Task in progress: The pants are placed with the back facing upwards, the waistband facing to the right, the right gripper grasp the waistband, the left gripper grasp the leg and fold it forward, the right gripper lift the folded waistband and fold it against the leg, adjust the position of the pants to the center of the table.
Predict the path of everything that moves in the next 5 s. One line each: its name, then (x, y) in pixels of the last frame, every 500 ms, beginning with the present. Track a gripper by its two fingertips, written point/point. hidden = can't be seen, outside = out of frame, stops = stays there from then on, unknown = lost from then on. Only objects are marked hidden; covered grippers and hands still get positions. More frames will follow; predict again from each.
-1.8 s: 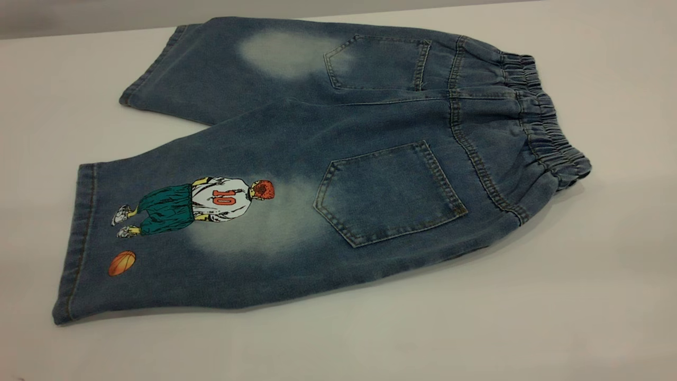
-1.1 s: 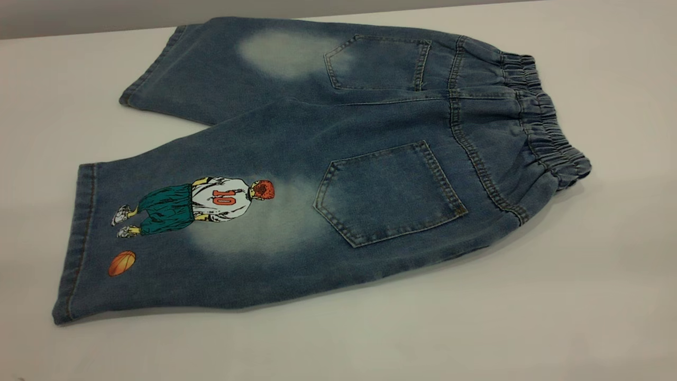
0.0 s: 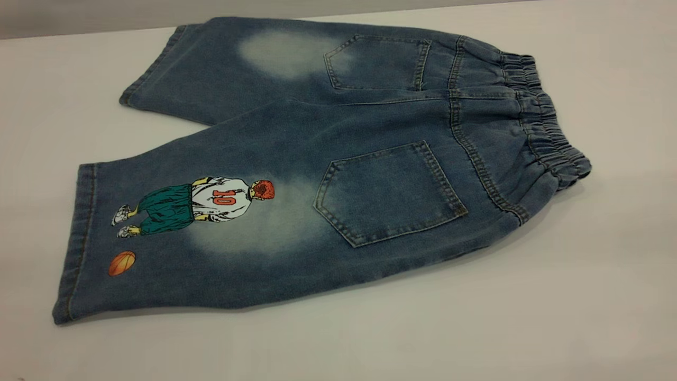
left gripper: outside outside outside outside (66, 142)/(53, 151) (72, 143)/(59, 153) (73, 143)/(60, 154) (72, 145)/(59, 156) (72, 147)/(59, 157) (68, 167)/(55, 176) (44, 208)/(48, 243)
right gripper: outside outside outside outside (588, 167)/(638, 180) (571, 139)/(612, 158) (574, 142)/(604, 173) (565, 160)/(594, 191) (550, 148)/(574, 185) (558, 156)/(571, 177) (557, 148)/(567, 165)

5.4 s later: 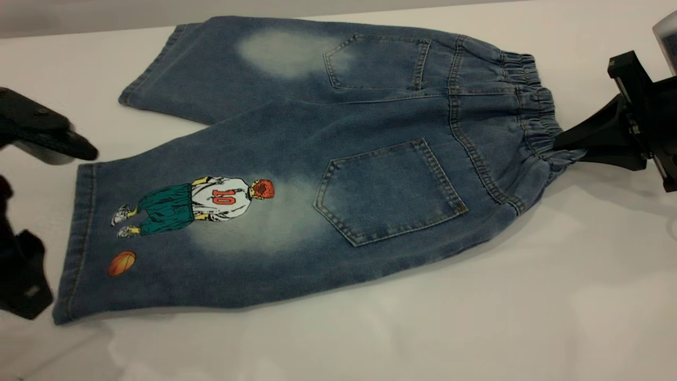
blue denim pants: (316, 165) (316, 165) (316, 165) (316, 165) (316, 165) (316, 165) (315, 163) (315, 163) (339, 160) (364, 157) (333, 78)
left gripper: (26, 238)/(42, 291) (45, 247)/(60, 293) (64, 256)/(78, 295) (71, 259)/(84, 296) (70, 257)/(83, 294) (83, 273)/(87, 287) (82, 276)/(85, 287) (68, 273)/(72, 285) (70, 241)/(74, 253) (72, 209)/(76, 221) (27, 28)/(30, 38)
right gripper: (555, 142)/(565, 156) (555, 142)/(565, 156) (555, 142)/(565, 156) (555, 141)/(564, 155) (554, 141)/(564, 155) (552, 139)/(561, 153) (550, 137)/(559, 150) (557, 134)/(566, 147) (596, 119)/(603, 131) (635, 104)/(640, 115) (643, 39)/(648, 52)

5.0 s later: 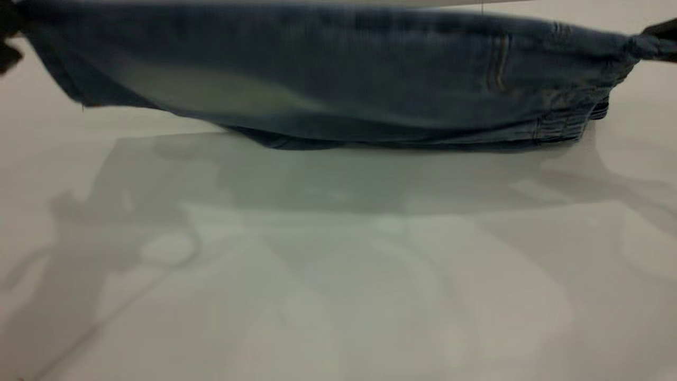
blue denim pants: (330, 72) (341, 72) (347, 85) (352, 92) (353, 93) (353, 93) (352, 94) (350, 94) (347, 95) (348, 95) (356, 95)
left gripper: (23, 13)/(26, 23) (91, 8)/(96, 17) (153, 5)/(159, 14) (191, 16)/(196, 25) (206, 28)/(210, 36) (209, 30)/(214, 38) (209, 30)/(214, 38) (209, 30)/(213, 38) (209, 31)/(213, 40) stops
right gripper: (643, 34)/(648, 47) (670, 1)/(672, 14) (654, 3)/(654, 16) (612, 20)/(614, 35) (552, 78)/(562, 97) (506, 126)/(526, 155) (470, 150)/(499, 195) (450, 153)/(480, 202) (458, 120)/(476, 149) (473, 93)/(483, 109) (502, 78)/(511, 95)

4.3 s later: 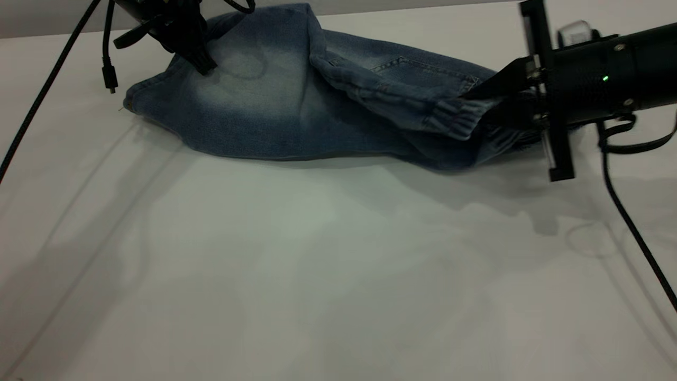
blue denim pants: (345, 95) (353, 95) (361, 95) (368, 95) stops
left gripper: (208, 32)/(213, 40) (210, 34)/(215, 43) (212, 37)/(216, 46) (212, 37)/(218, 46) (204, 26)/(216, 36) (196, 15)/(214, 28) outside outside outside outside outside
right gripper: (462, 98)/(473, 114) (492, 83)/(501, 100) (521, 68)/(529, 86) (545, 56)/(552, 74) outside outside (592, 0)/(570, 19) (539, 0)/(555, 27) (537, 6)/(563, 48) (543, 66)/(585, 118) (553, 100)/(599, 151)

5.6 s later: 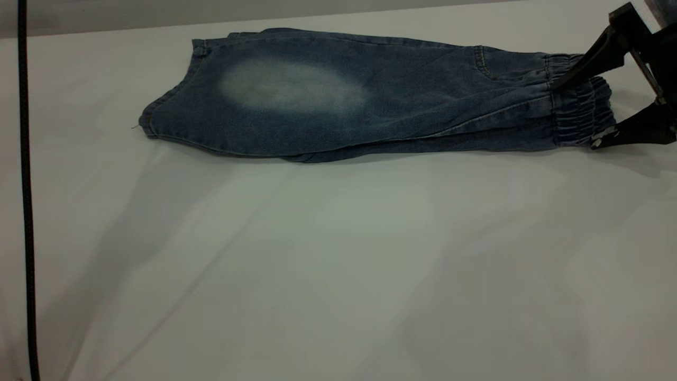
blue denim pants: (368, 96) (358, 93) (358, 93) (358, 93) (358, 93) (354, 91) (350, 89) (348, 87) (344, 79) (342, 75) (351, 85)
left gripper: outside outside outside outside outside outside outside outside outside (318, 36)/(333, 47) (379, 95)/(385, 116)
right gripper: (552, 89)/(592, 143) (548, 75)/(585, 130) (545, 65)/(579, 121) (546, 64)/(580, 121) (555, 74)/(587, 133) (546, 71)/(577, 131) (554, 74)/(574, 113) (559, 74)/(572, 97) (559, 37)/(570, 48) (559, 0)/(568, 4) outside

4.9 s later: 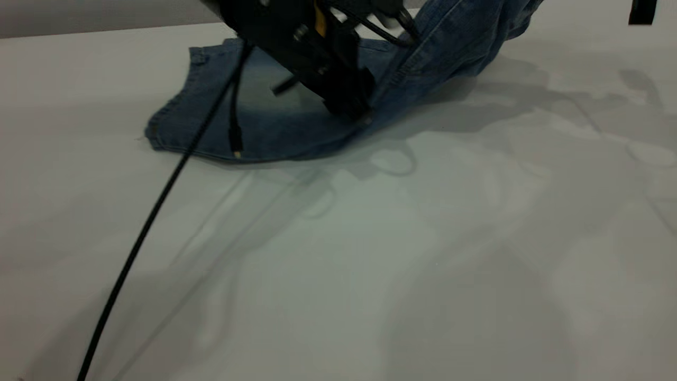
blue denim pants: (344, 83) (374, 93) (379, 93) (376, 94) (372, 98) (367, 104) (362, 108) (358, 112) (350, 118) (340, 126) (324, 119)
left gripper: (360, 93)/(366, 114) (439, 99)/(445, 120) (438, 97)/(444, 120) (375, 71)/(383, 90) (328, 101)/(336, 120) (345, 114)/(353, 133) outside outside outside outside outside
right gripper: outside outside outside outside outside outside outside outside outside (302, 77)/(318, 91) (262, 15)/(300, 42)

